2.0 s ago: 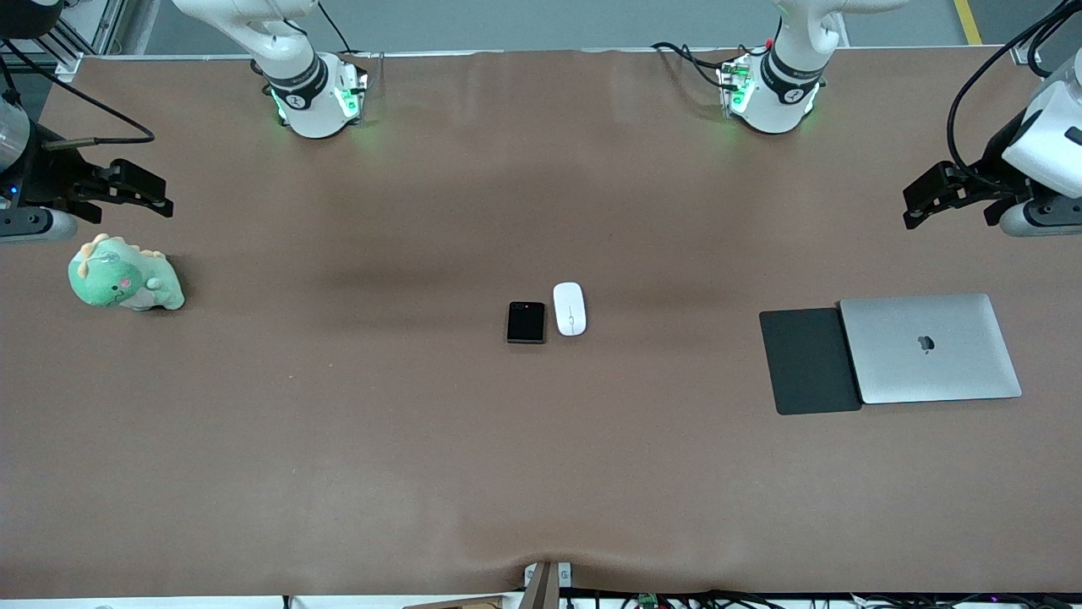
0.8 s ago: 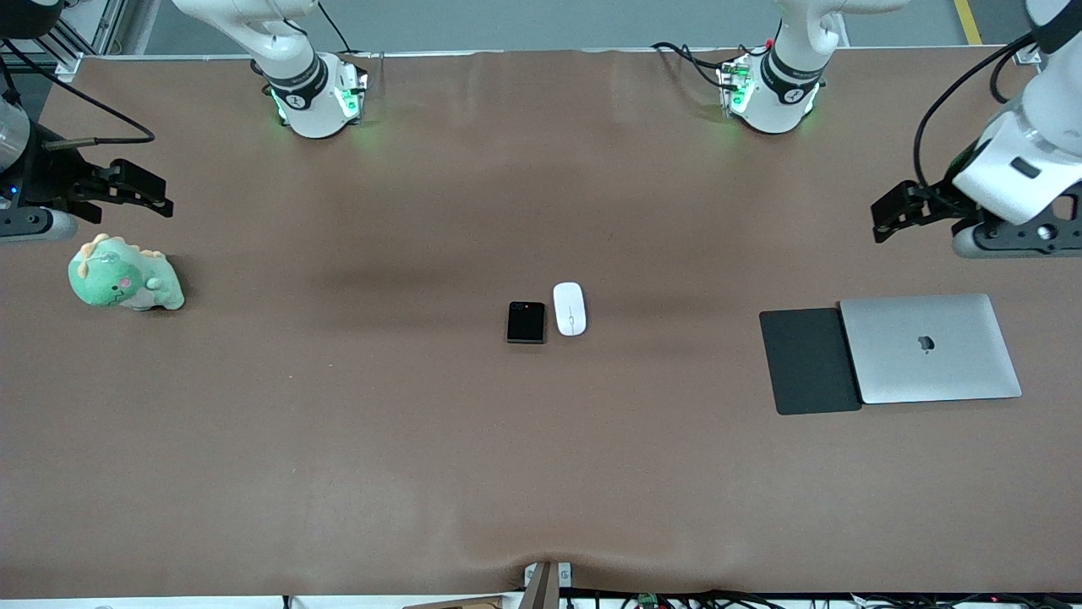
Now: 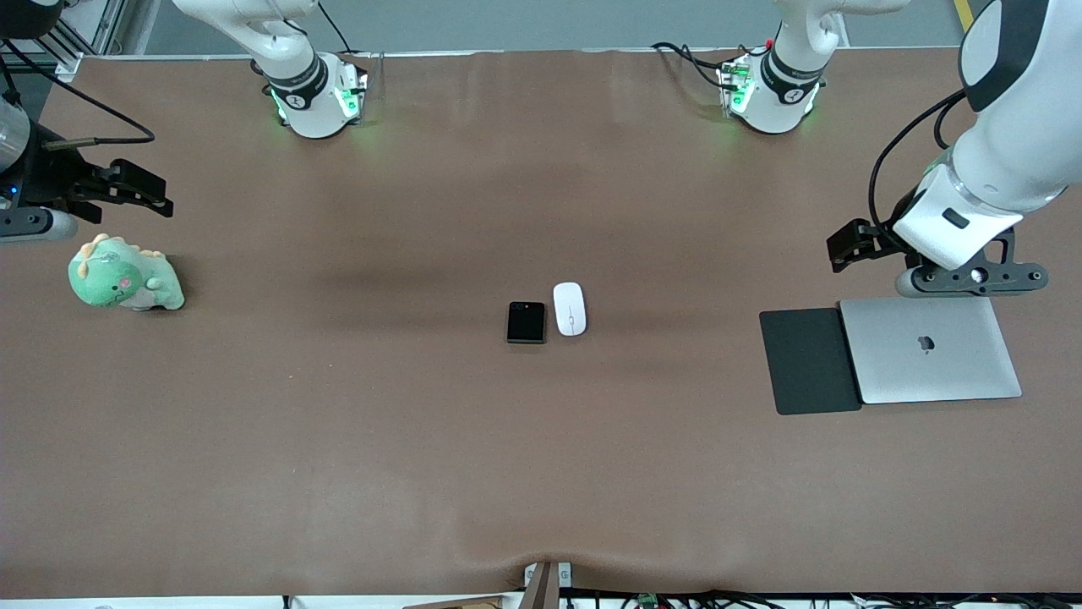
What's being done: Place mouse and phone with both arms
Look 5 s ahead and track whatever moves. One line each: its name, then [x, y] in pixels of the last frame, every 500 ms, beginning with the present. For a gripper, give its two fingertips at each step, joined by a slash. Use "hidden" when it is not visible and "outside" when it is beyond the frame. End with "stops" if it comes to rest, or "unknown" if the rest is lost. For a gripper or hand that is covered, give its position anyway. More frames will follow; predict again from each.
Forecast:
robot's left gripper: [837, 266]/[905, 265] [818, 277]/[885, 277] [711, 310]/[770, 308] [598, 326]/[647, 318] [568, 333]/[611, 327] [555, 322]/[594, 318] [551, 319]/[587, 317] [549, 313]/[583, 311] [553, 313]/[580, 311] [610, 342]/[641, 340] [739, 368]/[771, 367]
robot's right gripper: [104, 216]/[169, 211] [104, 216]/[169, 211] [104, 217]/[169, 211] [105, 217]/[170, 210] [114, 217]/[179, 210] [114, 218]/[179, 211] [118, 219]/[183, 211] [121, 219]/[186, 211] [122, 219]/[187, 211] [133, 220]/[198, 211] [154, 225]/[219, 215]

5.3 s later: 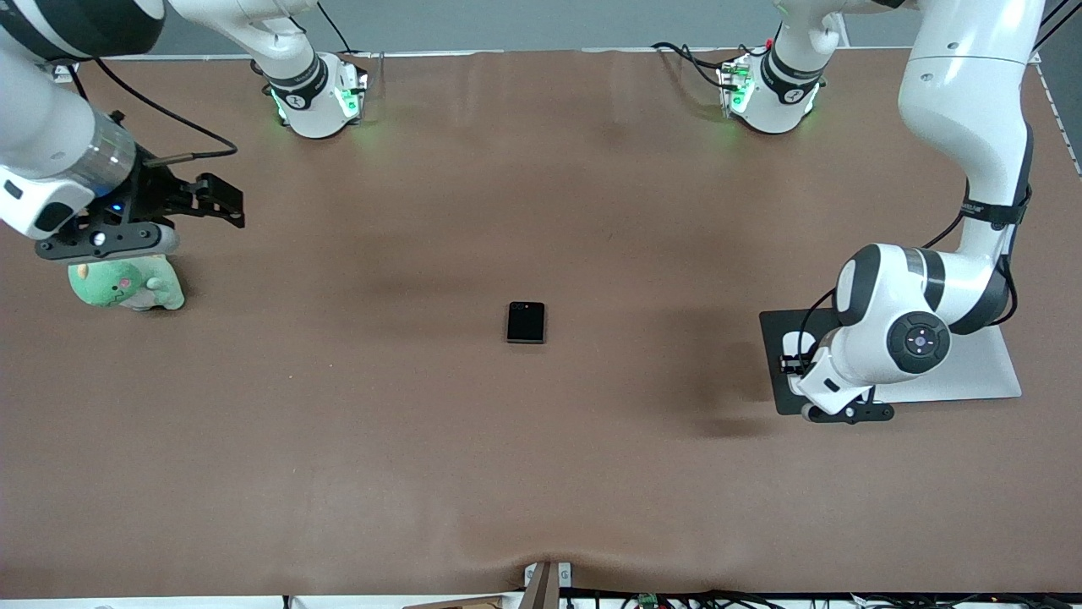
robot's left gripper: [784, 369]/[815, 367] [797, 367]/[826, 364] [796, 367]/[825, 364] [794, 369]/[824, 366] [790, 374]/[836, 370] [846, 368]/[903, 362] [910, 306]/[980, 296] [910, 253]/[986, 244] [921, 222]/[999, 214] [907, 214]/[984, 208] [913, 212]/[988, 206]
robot's right gripper: [176, 230]/[241, 221] [242, 246]/[304, 240] [316, 259]/[376, 255] [365, 278]/[422, 275] [404, 285]/[457, 281] [454, 296]/[504, 290] [486, 311]/[533, 308] [498, 320]/[542, 319] [504, 328]/[547, 327] [506, 332]/[547, 331] [507, 336]/[543, 335]

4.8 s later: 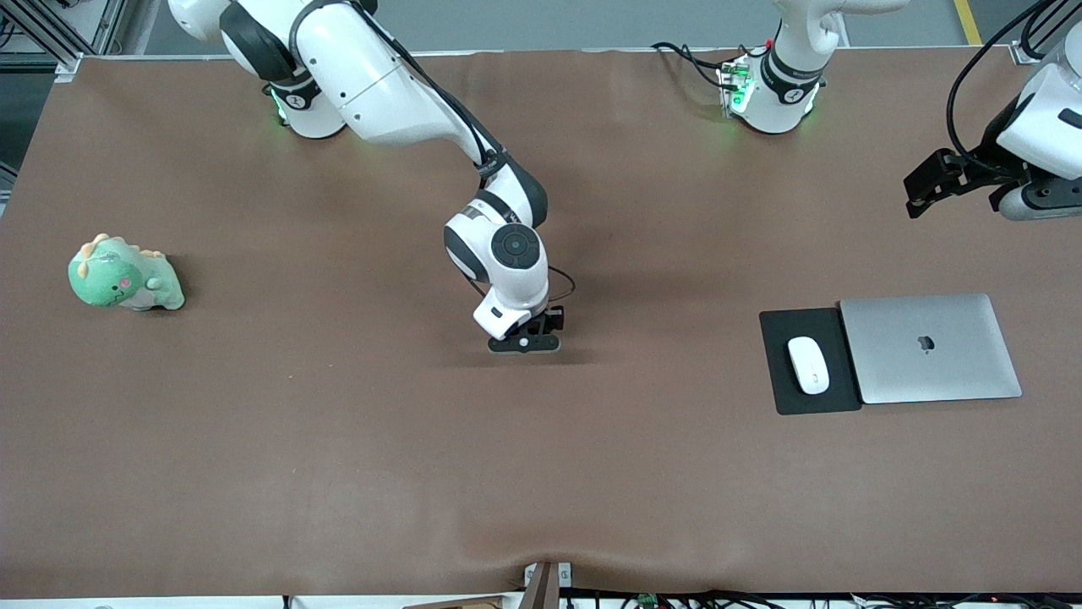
small black phone: [526, 321] [514, 327] [458, 336] [356, 336] [252, 314] [211, 293] [207, 301] [215, 310] stops
robot's right gripper: [510, 334]/[545, 333] [492, 339]/[528, 339] [433, 344]/[474, 351] [318, 345]/[360, 351] [224, 325]/[266, 329] [187, 302]/[225, 302] [187, 311]/[222, 310] [195, 319]/[229, 318] [186, 322]/[229, 320] [143, 320]/[193, 317] [135, 289]/[190, 282]

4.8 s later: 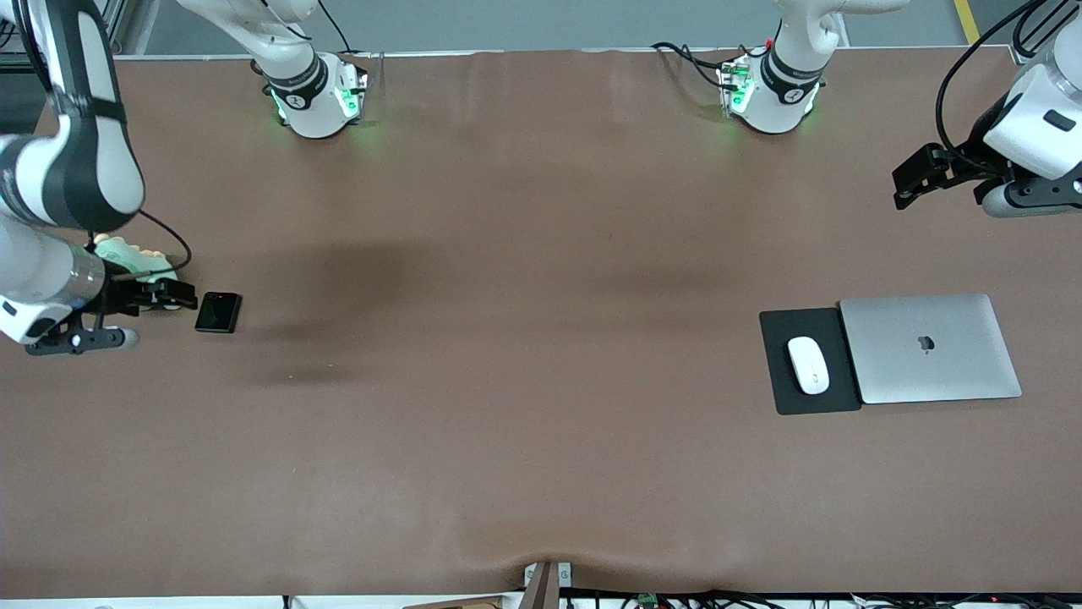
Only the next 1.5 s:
robot's right gripper: [138, 310]/[192, 304] [112, 262]/[171, 253] [94, 222]/[159, 219] [77, 210]/[145, 208]

